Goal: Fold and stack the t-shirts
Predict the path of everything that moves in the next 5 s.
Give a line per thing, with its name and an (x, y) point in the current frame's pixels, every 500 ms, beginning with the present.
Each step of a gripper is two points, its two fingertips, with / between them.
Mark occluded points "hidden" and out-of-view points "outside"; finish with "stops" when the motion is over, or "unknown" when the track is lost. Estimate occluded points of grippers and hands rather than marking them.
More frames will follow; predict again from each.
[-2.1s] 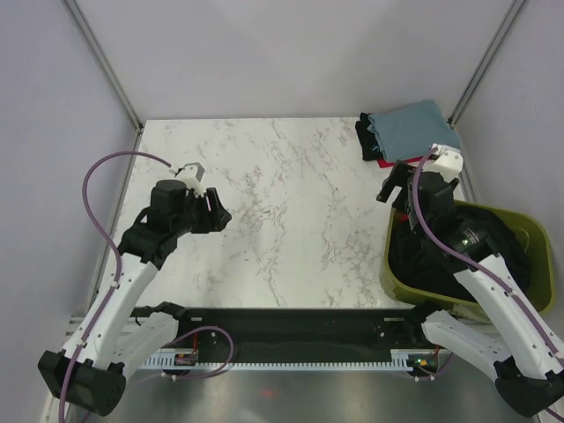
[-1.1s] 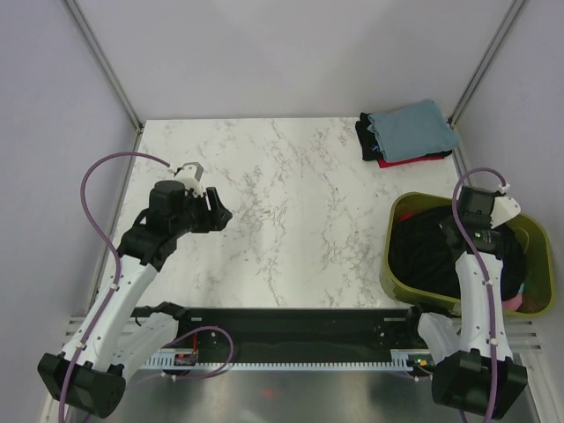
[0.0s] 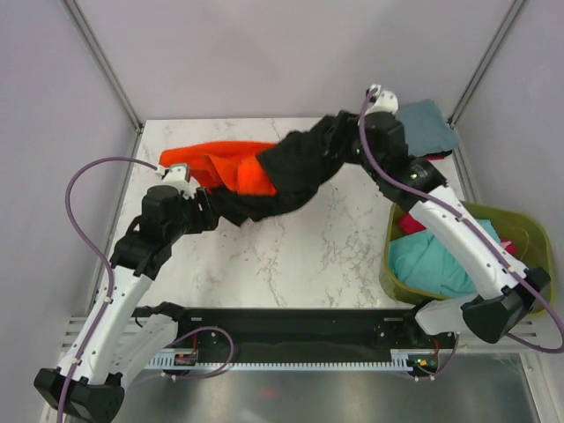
orange t-shirt: (225, 167) (255, 191) (254, 191) (252, 192) (252, 196) (262, 203) (268, 207) (268, 207) (268, 207) (270, 206) (276, 189)
black t-shirt: (284, 176) (300, 214) (299, 214) (297, 215) (299, 219) (323, 226) (337, 230) (337, 230) (337, 230) (339, 226) (415, 151)
robot's left gripper: (200, 212)/(219, 211) (204, 215)/(222, 213) (214, 210)/(232, 205) (219, 208)/(219, 208) (198, 204)/(198, 204) (193, 205)/(193, 205) (191, 206)/(191, 206) (164, 165)/(175, 157) (170, 192)/(182, 185) stops
robot's right gripper: (323, 138)/(346, 142) (317, 185)/(347, 187) (296, 212)/(324, 211) (317, 237)/(320, 237) (343, 213)/(344, 214) (390, 168)/(392, 168) (398, 150)/(420, 155) (333, 188)/(361, 191) (331, 191)/(354, 192) (343, 170)/(343, 170) (497, 57)/(497, 57)

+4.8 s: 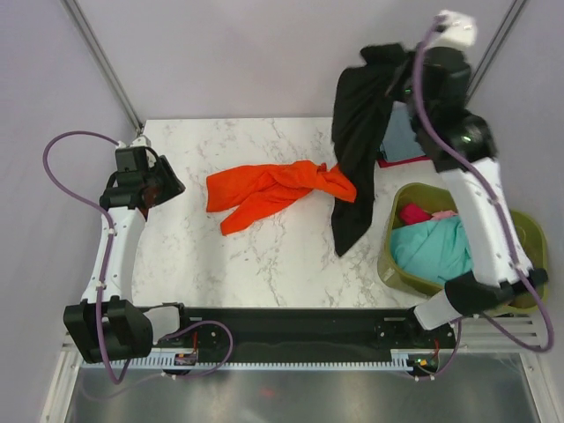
orange t-shirt: (273, 188) (281, 190) (282, 190) (282, 190) (282, 190) (282, 190) (282, 190) (284, 190) (297, 202) (302, 206) (303, 207)
black t-shirt: (360, 138) (498, 172) (454, 222) (432, 235) stops
robot's left gripper: (170, 193)/(182, 186) (171, 192)/(184, 186) (180, 193)/(193, 188) (211, 213)/(224, 211) (154, 207)/(167, 199) (153, 202)/(165, 194) (155, 200)/(167, 192) (185, 205)/(198, 199) (223, 233)/(235, 228) (231, 259)/(244, 255) (230, 253)/(242, 250)
robot's right gripper: (400, 70)/(400, 70) outside (453, 163)/(453, 163) (381, 187)/(415, 195) (251, 232)/(278, 221) (210, 240)/(233, 229) (227, 231)/(233, 228) (299, 233)/(299, 233) (338, 245)/(338, 245) (336, 250)/(336, 250) (339, 254)/(339, 254)

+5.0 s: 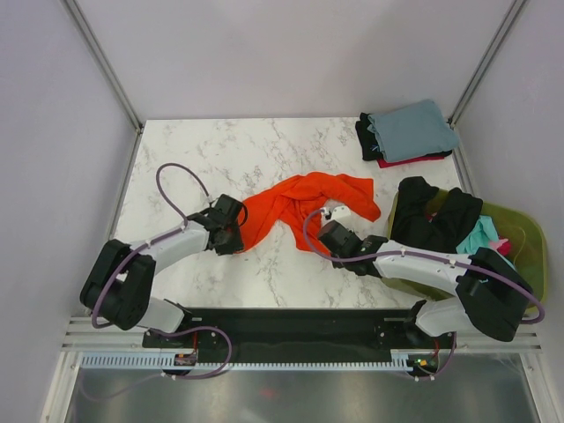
orange t-shirt: (303, 207) (300, 203) (252, 214) (254, 215) (255, 216) (255, 216) (255, 216) (250, 205) (246, 199) (246, 202) (249, 212)
robot's left gripper: (234, 251)/(240, 249) (224, 160)/(224, 160) (169, 157)/(176, 152) (191, 208)/(204, 203) (211, 266)/(223, 259) (202, 269)/(216, 260) (207, 266)/(212, 263) (199, 205)/(199, 205) (83, 153)/(83, 153) (97, 118)/(97, 118) (156, 175)/(169, 169)
robot's right gripper: (339, 255)/(339, 255) (345, 256)/(345, 256) (353, 250)/(353, 250) (346, 251)/(346, 251) (336, 252)/(336, 252) (337, 254)/(337, 254) (338, 254)/(338, 254) (318, 212)/(318, 212) (413, 123)/(413, 123) (365, 56)/(365, 56) (304, 124)/(330, 125)

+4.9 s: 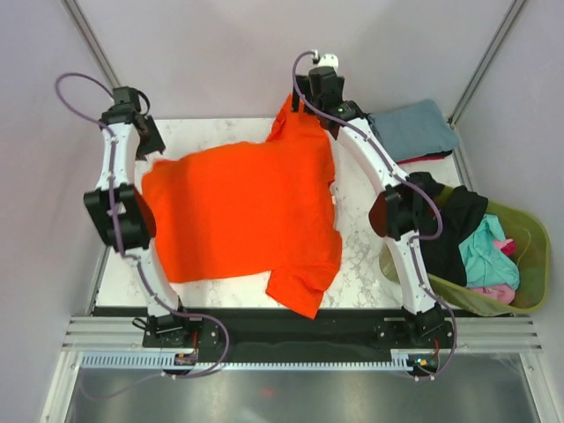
orange t-shirt: (248, 211) (254, 219) (255, 221) (246, 214) stops
robot's left gripper: (147, 157)/(161, 152) (152, 167)/(165, 160) (174, 204)/(185, 197) (164, 176)/(174, 170) (140, 143)/(154, 134) (163, 187)/(177, 178) (185, 186)/(198, 179) (183, 182)/(193, 177) (187, 183)/(190, 182) (168, 145)/(172, 142) (147, 166)/(167, 150)
robot's right gripper: (296, 100)/(324, 101) (304, 126)/(330, 128) (283, 175)/(306, 175) (280, 164)/(303, 165) (281, 163)/(303, 164) (294, 184)/(318, 184) (292, 187)/(317, 186) (298, 183)/(324, 181) (298, 180)/(324, 179) (300, 182)/(326, 180) (296, 182)/(321, 181)

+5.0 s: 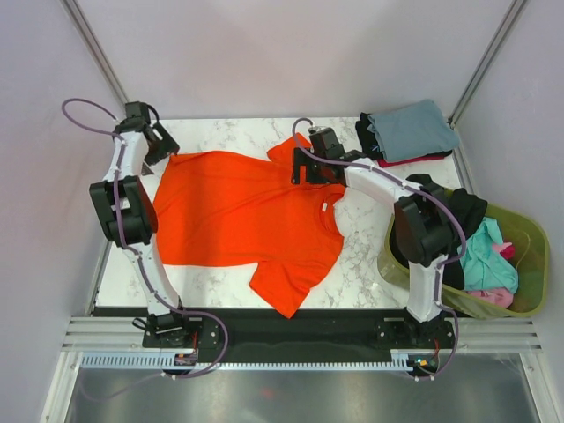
orange t-shirt: (247, 214) (247, 214) (246, 213) (246, 213) (246, 213) (246, 211) (245, 201) stops
black t-shirt: (436, 231) (436, 231) (436, 231) (436, 231) (437, 230) (441, 227) (445, 219) (432, 220) stops
robot's left gripper: (154, 172)/(175, 156) (173, 182)/(194, 168) (114, 83)/(138, 65) (139, 98)/(165, 84) (183, 171)/(205, 161) (191, 176)/(210, 164) (186, 163)/(203, 151) (147, 187)/(167, 167) (136, 268)/(144, 240) (138, 259)/(141, 234) (134, 248)/(137, 227)
robot's right gripper: (294, 181)/(319, 180) (296, 186)/(321, 186) (297, 188)/(322, 188) (297, 188)/(322, 188) (306, 182)/(332, 183) (306, 161)/(329, 164) (292, 139)/(313, 144) (300, 118)/(322, 122) (279, 189)/(302, 186) (288, 231)/(310, 227) (301, 241)/(325, 237)

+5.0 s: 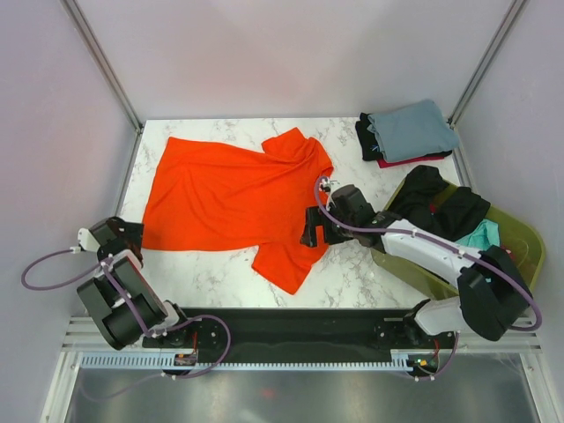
orange t-shirt: (243, 200) (243, 200) (243, 201) (243, 202) (248, 202) (255, 203) (251, 194) (253, 189) stops
robot's left gripper: (134, 248)/(137, 227) (142, 238)/(142, 238) (145, 241)/(145, 241) (146, 243)/(146, 243) (149, 241)/(149, 241) (152, 220)/(152, 220) (143, 213)/(143, 213) (144, 201)/(144, 201) (155, 192)/(155, 192) (148, 180)/(159, 167) (162, 218)/(173, 204)
robot's right gripper: (301, 242)/(325, 237) (309, 266)/(334, 262) (291, 297)/(314, 291) (286, 292)/(295, 290) (291, 286)/(291, 286) (331, 274)/(331, 274) (335, 235)/(335, 235) (326, 198)/(326, 198) (325, 174)/(325, 174) (319, 147)/(340, 146) (317, 216)/(339, 215)

